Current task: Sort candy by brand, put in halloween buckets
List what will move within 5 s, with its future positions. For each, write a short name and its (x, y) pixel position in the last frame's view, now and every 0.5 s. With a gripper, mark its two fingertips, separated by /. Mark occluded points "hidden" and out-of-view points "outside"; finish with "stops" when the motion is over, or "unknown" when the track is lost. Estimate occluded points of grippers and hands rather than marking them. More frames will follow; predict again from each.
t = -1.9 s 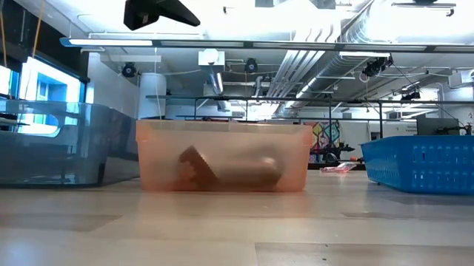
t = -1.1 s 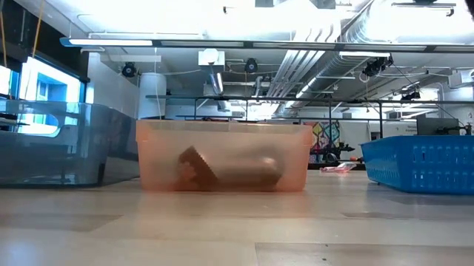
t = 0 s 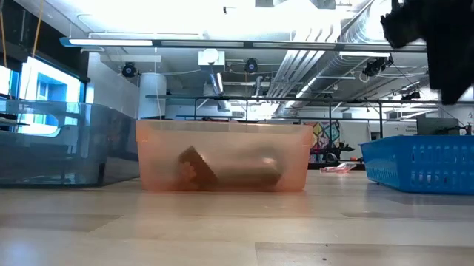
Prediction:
red candy packet: hidden hidden hidden hidden hidden (147, 36) (127, 81) (106, 126) (86, 171) stops
robot's left gripper: outside outside outside outside outside outside outside outside outside (185, 18)/(194, 5) (184, 45)/(192, 34)
robot's right gripper: (440, 91)/(451, 104) outside outside outside outside (152, 37)/(153, 38) (85, 90)/(89, 94) (117, 96)/(139, 109) (217, 95)/(222, 103) (255, 117)/(264, 122) (252, 154)/(252, 154)

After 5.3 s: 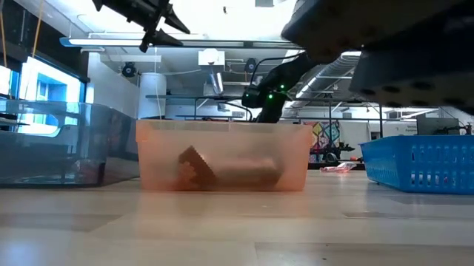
robot's right gripper: (250, 162)/(250, 162) (245, 162)/(245, 162) (263, 169)/(263, 169) (284, 149)/(284, 149) (265, 165)/(265, 165) (290, 170)/(290, 170) (328, 158)/(328, 158) (347, 148)/(347, 148) (365, 153)/(365, 153) (357, 153)/(369, 156) (359, 147)/(371, 148)

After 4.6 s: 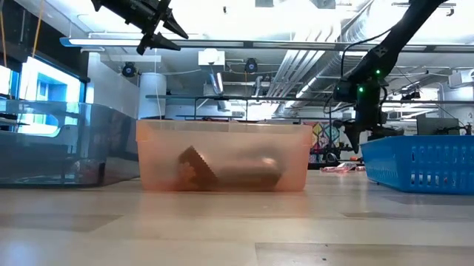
pink candy stick: (361, 168) (361, 168) (361, 168) (361, 168) (368, 168) (368, 168) (361, 155) (338, 116) (368, 96) (433, 106) hidden
robot's left gripper: (181, 48)/(188, 38) (180, 49)/(187, 39) (171, 57)/(178, 49) (169, 58)/(177, 50) (169, 59)/(176, 50) (168, 64)/(176, 56) (171, 59)/(178, 50) (183, 40)/(187, 28) (201, 16)/outside outside outside
robot's right gripper: (357, 154)/(368, 157) (361, 151)/(372, 152) (367, 163)/(376, 166) (365, 165)/(373, 168) (365, 168)/(373, 170) (369, 174)/(376, 174) (366, 166)/(367, 165) (325, 114)/(326, 114) (406, 84)/(406, 84) (442, 114)/(443, 115) (436, 121)/(448, 131)

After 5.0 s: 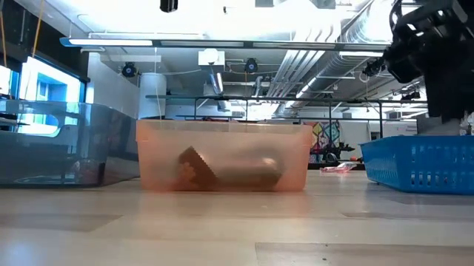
pink candy stick: (335, 169) (335, 169) (335, 169) (335, 169) (333, 169) (332, 159) (350, 115) (421, 108) hidden hidden hidden
robot's left gripper: outside (174, 7)/outside (169, 16)/outside (173, 22)/(178, 5) (177, 30)/(182, 14) (177, 30)/(182, 14) (177, 30)/(182, 14) (178, 28)/(184, 12) (179, 28)/(183, 13) (182, 31)/(187, 14) (137, 113)/(146, 111)
robot's right gripper: (436, 121)/(448, 131) (335, 50)/(357, 71) (316, 124)/(332, 128) (319, 166)/(334, 169) (326, 171)/(336, 172) (315, 167)/(317, 167) (344, 126)/(345, 127) (445, 104)/(447, 104) (423, 119)/(441, 124) (392, 99)/(412, 109) (352, 95)/(367, 105)

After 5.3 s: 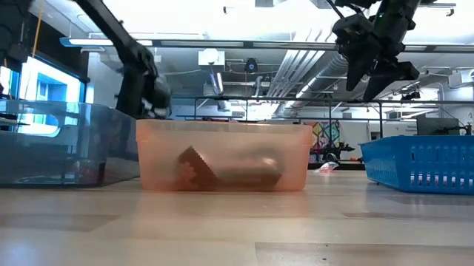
pink candy stick: hidden hidden hidden hidden hidden (260, 82) (349, 72) (384, 86) hidden hidden hidden
robot's left gripper: (109, 151)/(121, 154) (113, 155)/(122, 157) (125, 156)/(130, 158) (117, 165)/(121, 168) (160, 142)/(161, 141) (256, 54)/(257, 54) (361, 59)/(361, 58) (384, 89)/(392, 76) (253, 100)/(258, 87) (145, 129)/(153, 130) (115, 147)/(124, 150)
robot's right gripper: (350, 93)/(365, 103) (342, 88)/(357, 99) (339, 96)/(355, 107) (338, 95)/(355, 107) (332, 87)/(348, 98) (338, 52)/(351, 66) (345, 37)/(356, 53) (345, 38)/(357, 53) (346, 40)/(357, 54) (342, 49)/(355, 61) (336, 57)/(349, 69)

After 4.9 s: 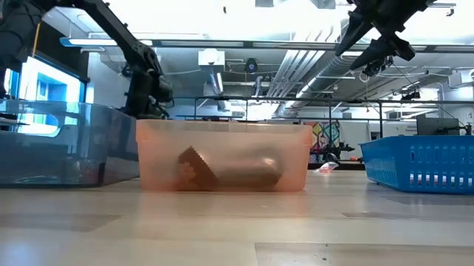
pink candy stick: hidden hidden hidden hidden (276, 91) (407, 64) hidden hidden hidden hidden hidden
robot's left gripper: (121, 142)/(130, 145) (97, 158)/(104, 163) (102, 166)/(102, 166) (150, 125)/(150, 125) (277, 92)/(277, 91) (408, 63)/(412, 58) (365, 76)/(375, 49) (172, 50)/(175, 29) outside outside outside
robot's right gripper: (337, 57)/(350, 69) (336, 57)/(349, 69) (336, 57)/(349, 69) (337, 56)/(349, 69) (331, 30)/(340, 45) outside/(349, 10) outside/(349, 10) (346, 6)/(354, 25) (343, 23)/(352, 41) (353, 30)/(361, 47) (353, 31)/(360, 47)

